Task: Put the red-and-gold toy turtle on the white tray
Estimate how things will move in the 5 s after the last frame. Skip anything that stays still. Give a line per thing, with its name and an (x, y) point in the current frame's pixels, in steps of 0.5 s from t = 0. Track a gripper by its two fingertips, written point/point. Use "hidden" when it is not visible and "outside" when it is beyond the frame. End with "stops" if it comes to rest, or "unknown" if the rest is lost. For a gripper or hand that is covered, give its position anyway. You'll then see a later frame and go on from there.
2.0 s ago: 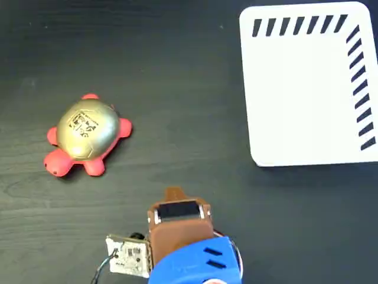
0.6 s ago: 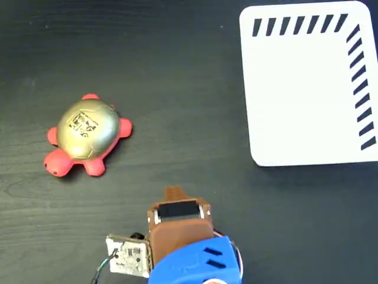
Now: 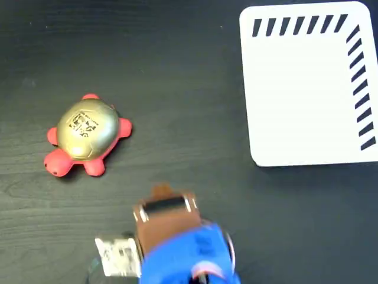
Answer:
red-and-gold toy turtle: (87, 135) (87, 135) (87, 135) (87, 135) (87, 135) (87, 135) (86, 134) (85, 134) (87, 133) (88, 99) (89, 60)
brown robot gripper: (161, 185)/(163, 191) (109, 124)/(112, 133) (90, 114)/(98, 134) (86, 111)/(99, 142) (82, 107)/(99, 151) (81, 107)/(102, 159) (82, 108)/(103, 160) (80, 109)/(102, 159) (82, 111)/(100, 153) (85, 79)/(100, 120) (89, 41)/(102, 81)

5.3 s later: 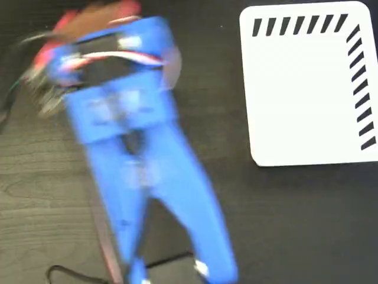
red-and-gold toy turtle: (90, 39) (221, 34) (311, 58) (311, 65) (309, 72) (305, 73) stops
brown robot gripper: (90, 21)/(102, 61) (232, 16)/(228, 56) (324, 38)/(311, 81) (322, 45)/(309, 88) (318, 52)/(305, 98) (316, 55)/(301, 112) (316, 54)/(300, 115) (315, 3)/(301, 52) (185, 23)/(184, 52) (147, 119)/(149, 130) (158, 173)/(160, 180)

